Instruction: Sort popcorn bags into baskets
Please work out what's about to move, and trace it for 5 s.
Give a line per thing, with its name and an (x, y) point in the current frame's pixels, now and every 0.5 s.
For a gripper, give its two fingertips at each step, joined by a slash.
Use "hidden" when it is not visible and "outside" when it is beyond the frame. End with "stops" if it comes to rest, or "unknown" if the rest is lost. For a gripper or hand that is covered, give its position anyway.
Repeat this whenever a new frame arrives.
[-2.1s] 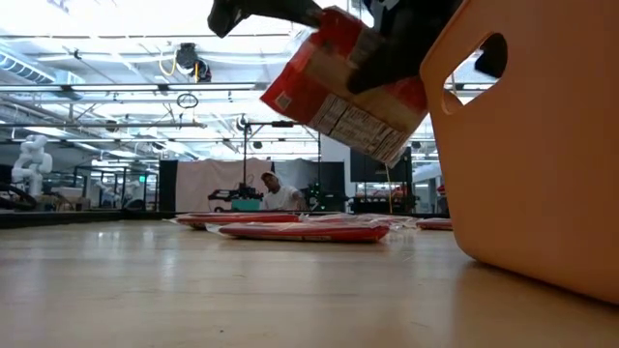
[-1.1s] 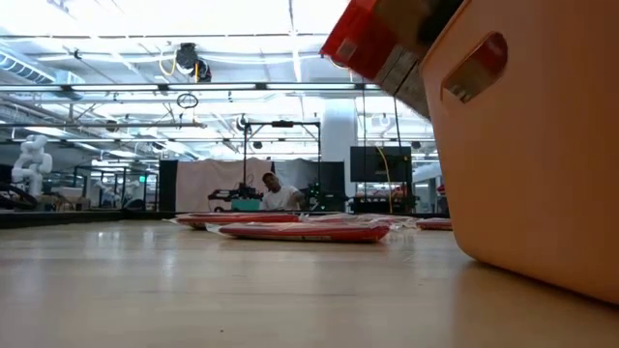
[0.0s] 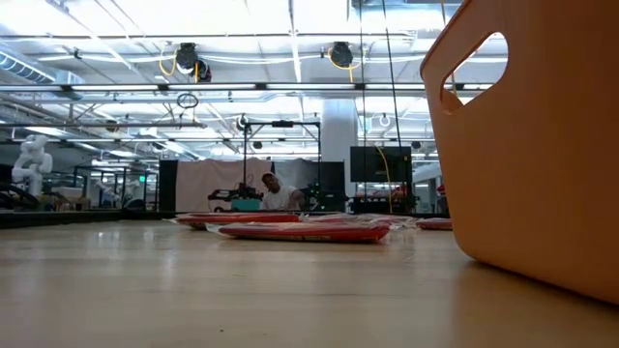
robot's right gripper: outside outside outside outside outside/(610, 80) outside outside outside/(487, 5) (443, 77)/(433, 80) (452, 135)/(443, 136) (469, 170)/(460, 169)

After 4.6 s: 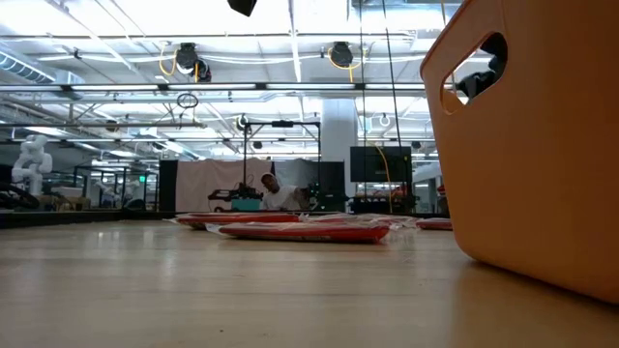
robot's left gripper: outside outside outside (398, 16)/outside (397, 24)/outside (395, 30)/outside (396, 32)/outside stops
robot's right gripper: (457, 144)/(448, 145) (467, 174)/(460, 173) (472, 204)/(466, 201) (481, 228)/(478, 222) (479, 228)/(479, 227) (446, 188)/(446, 188) (428, 144)/(428, 144) (417, 86)/(417, 86) (444, 144)/(444, 144) (464, 209)/(465, 202) (469, 239)/(471, 223)

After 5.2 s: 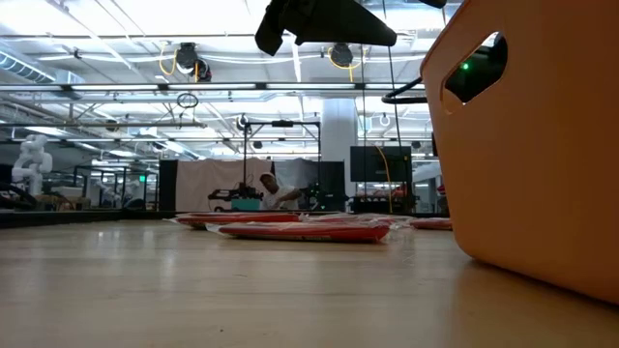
red popcorn bag: (448, 223) (445, 223) (442, 223) (442, 223) (442, 223) (440, 223) (428, 196) (420, 200) (414, 214) (406, 223) (395, 225)
robot's left gripper: (395, 35)/outside (395, 37)/outside (394, 43)/(440, 7) (395, 43)/(441, 5) (395, 42)/(441, 5) (394, 43)/(440, 6) (387, 69)/(428, 43) (391, 94)/(428, 72) (395, 86)/(434, 60) (393, 86)/(433, 60) (362, 128)/(395, 118)
robot's right gripper: (470, 240)/(470, 229) (453, 225)/(453, 225) (435, 168)/(435, 168) (488, 203)/(491, 200) (487, 227)/(496, 224) (475, 229)/(475, 229) (443, 162)/(443, 162) (456, 165)/(456, 165) (471, 234)/(474, 235) (462, 232)/(462, 233) (442, 211)/(442, 211)

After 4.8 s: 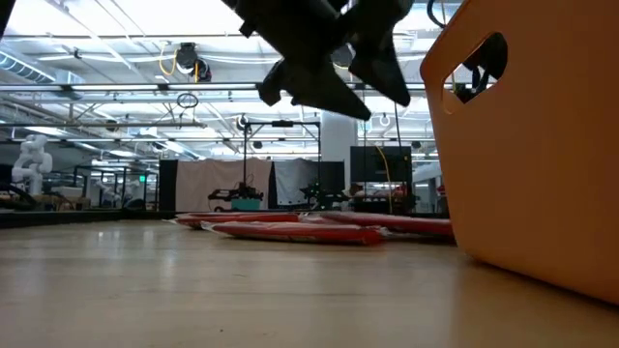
red popcorn bag: (396, 225) (394, 225) (393, 225) (393, 225) (399, 219) (416, 202) (433, 186) (428, 160) (435, 112) (443, 78) (442, 52)
robot's left gripper: (370, 115)/(406, 101) (338, 153)/(367, 152) (342, 172)/(369, 170) (325, 214)/(355, 203) (323, 242)/(364, 227) (368, 220)/(370, 219) (393, 147)/(393, 147) (385, 109)/(386, 109) (391, 53)/(391, 53) (396, 28)/(398, 27) outside
robot's right gripper: (449, 217)/(449, 217) (437, 196)/(437, 196) (430, 185)/(430, 185) (430, 184)/(430, 184) (441, 175)/(441, 175) (450, 171)/(450, 171) (425, 138)/(425, 138) (443, 113)/(442, 120) (461, 103)/(450, 114) (471, 80)/(463, 87) (463, 55)/(459, 60)

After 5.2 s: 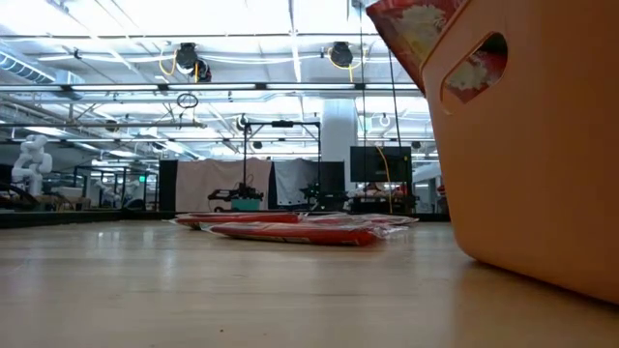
red popcorn bag: (440, 39) (441, 5) hidden hidden hidden hidden hidden (433, 8) (438, 9) (443, 9) (455, 15)
robot's left gripper: outside outside outside outside outside/(437, 3) (431, 2)/(432, 6) outside outside outside outside outside
robot's right gripper: (457, 48)/(456, 51) outside outside outside (431, 18)/(430, 21) (429, 23)/(428, 27) outside/(429, 25) outside/(450, 2) (499, 29)/(473, 48) outside outside

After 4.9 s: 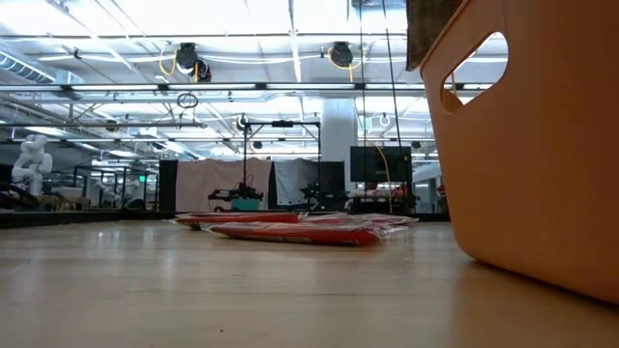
red popcorn bag: (453, 15) (462, 14) (469, 17) (471, 30) hidden hidden hidden hidden hidden hidden hidden

